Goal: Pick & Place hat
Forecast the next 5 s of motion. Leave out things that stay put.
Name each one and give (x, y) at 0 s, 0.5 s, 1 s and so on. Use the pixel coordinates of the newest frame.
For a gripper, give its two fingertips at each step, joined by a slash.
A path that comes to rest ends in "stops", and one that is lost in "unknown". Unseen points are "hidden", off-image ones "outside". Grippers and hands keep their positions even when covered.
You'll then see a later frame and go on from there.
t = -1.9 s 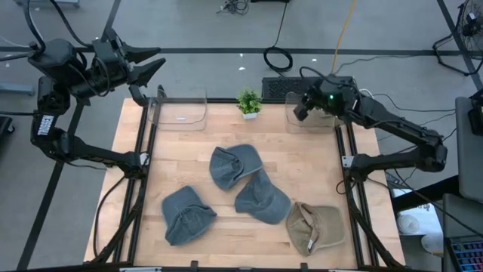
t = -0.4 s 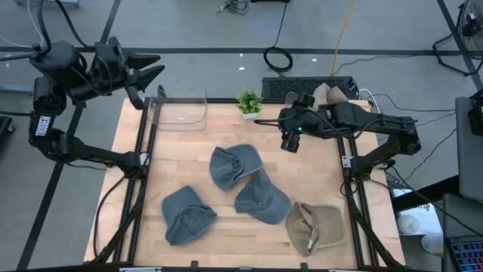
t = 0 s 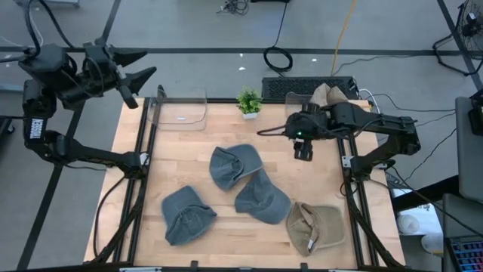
tan baseball cap: (315, 228) (315, 228) (315, 228) (315, 228) (315, 228) (315, 228) (318, 229) (320, 227) (284, 199) (270, 133) (259, 98)
robot's left gripper: (150, 52)/(159, 68) (153, 60)/(162, 78) (154, 63)/(163, 81) (155, 64)/(163, 83) (155, 66)/(164, 84) (155, 68)/(164, 85) (156, 69)/(163, 84) (156, 69)/(163, 84) (156, 65)/(164, 80) (154, 58)/(163, 72) (172, 60)/(182, 78)
robot's right gripper: (293, 141)/(296, 125) (299, 155)/(300, 140) (308, 180)/(307, 164) (325, 201)/(322, 185) (329, 211)/(326, 195) (321, 214)/(318, 201) (322, 210)/(322, 209) (335, 213)/(335, 213) (303, 199)/(303, 198) (281, 129)/(281, 129) (263, 115)/(263, 115)

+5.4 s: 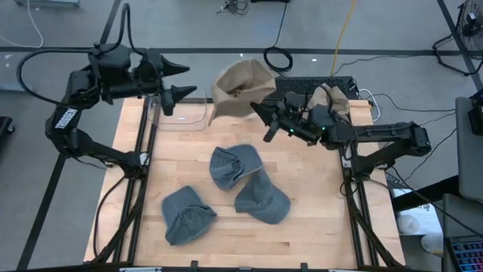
tan baseball cap: (241, 91) (254, 58) (254, 60) (249, 58) (244, 63) (235, 79) (232, 96) (230, 113) (233, 120) (236, 127) (256, 126)
robot's left gripper: (190, 70)/(197, 88) (198, 78)/(202, 97) (221, 79)/(225, 97) (218, 71)/(222, 79) (215, 71)/(215, 72) (203, 75)/(203, 76) (198, 88)/(198, 88) (200, 102)/(200, 102) (204, 113)/(204, 114) (207, 116)/(207, 117) (206, 118)/(206, 118)
robot's right gripper: (252, 101)/(252, 101) (259, 75)/(259, 75) (259, 75)/(259, 75) (258, 78)/(258, 78) (253, 94)/(255, 88) (261, 100)/(263, 98) (259, 111)/(261, 101) (258, 120)/(261, 106) (262, 114)/(264, 99) (254, 127)/(256, 112) (255, 125)/(256, 118)

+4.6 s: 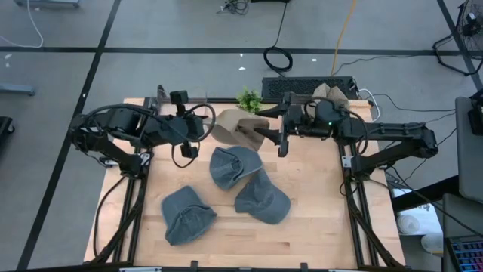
tan baseball cap: (236, 128) (261, 125) (286, 122) (307, 116) (309, 103) (283, 112) (283, 160) (300, 141) (305, 126) (316, 120) (322, 118)
robot's left gripper: (207, 117)/(207, 118) (206, 118)/(206, 118) (206, 128)/(207, 135) (203, 134)/(204, 149) (203, 135)/(206, 149) (213, 117)/(218, 131) (226, 117)/(227, 130) (235, 140)/(236, 143) (262, 149)/(262, 146) (271, 143)/(275, 139) (286, 135)/(286, 130)
robot's right gripper: (254, 128)/(255, 114) (256, 123)/(256, 120) (277, 109)/(277, 108) (302, 92)/(302, 91) (303, 81)/(304, 81) (286, 96)/(286, 96) (287, 134)/(287, 133) (311, 118)/(311, 117) (321, 100)/(322, 99) (330, 93)/(331, 92) (325, 94)/(326, 94)

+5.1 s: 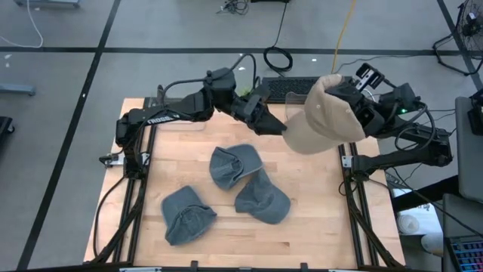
tan baseball cap: (323, 117) (306, 123) (298, 117) (287, 110) (264, 88) (231, 63) (209, 86) (211, 102) (217, 104) (219, 99) (219, 99)
robot's left gripper: (286, 134)/(285, 129) (283, 135)/(278, 130) (280, 131)/(277, 127) (266, 126)/(265, 126) (244, 99)/(243, 99) (219, 82)/(219, 83) (193, 99)/(193, 100) (192, 111)/(192, 112) (204, 111)/(205, 112) stops
robot's right gripper: (324, 95)/(325, 94) (316, 105)/(316, 105) (323, 103)/(324, 103) (308, 102)/(310, 97) (327, 98)/(328, 83) (298, 91)/(298, 84) (271, 99)/(271, 90) (257, 94)/(262, 81) (249, 119)/(248, 107) (249, 121)/(248, 109) (250, 115)/(249, 109)

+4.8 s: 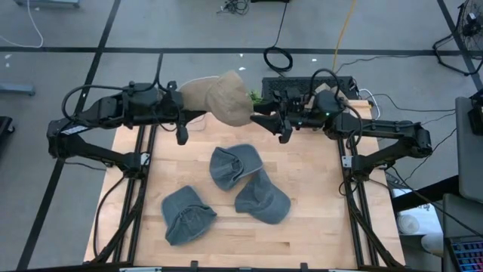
tan baseball cap: (219, 98) (219, 100) (219, 100) (262, 118) (292, 119) (296, 102) (298, 94) (304, 102) (306, 105) stops
robot's left gripper: (206, 111)/(206, 111) (206, 111)/(206, 112) (205, 114)/(205, 115) (199, 123)/(201, 130) (197, 133)/(198, 142) (192, 139)/(193, 146) (192, 138)/(192, 145) (192, 138)/(192, 145) (192, 138)/(192, 145) (191, 143)/(190, 151) (190, 146)/(189, 153)
robot's right gripper: (251, 116)/(249, 107) (249, 116)/(248, 114) (249, 118)/(249, 118) (272, 106)/(272, 106) (295, 101)/(295, 101) (297, 82)/(297, 82) (299, 82)/(299, 82) (307, 84)/(307, 84) (297, 86)/(297, 86) (304, 81)/(304, 81) (310, 97)/(310, 97)

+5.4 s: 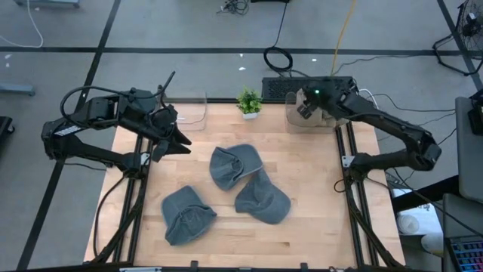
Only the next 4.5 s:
robot's left gripper: (191, 144)/(190, 152) (191, 136)/(192, 146) (176, 120)/(177, 134) (138, 118)/(138, 131) (134, 120)/(133, 134) (150, 132)/(148, 141) (151, 138)/(148, 147) stops
robot's right gripper: (307, 94)/(314, 88) (296, 91)/(310, 81) (281, 98)/(294, 85) (273, 119)/(284, 104) (269, 139)/(282, 124) (270, 145)/(282, 129) (270, 163)/(280, 147) (272, 174)/(281, 162) (278, 192)/(288, 189) (286, 210)/(298, 210)

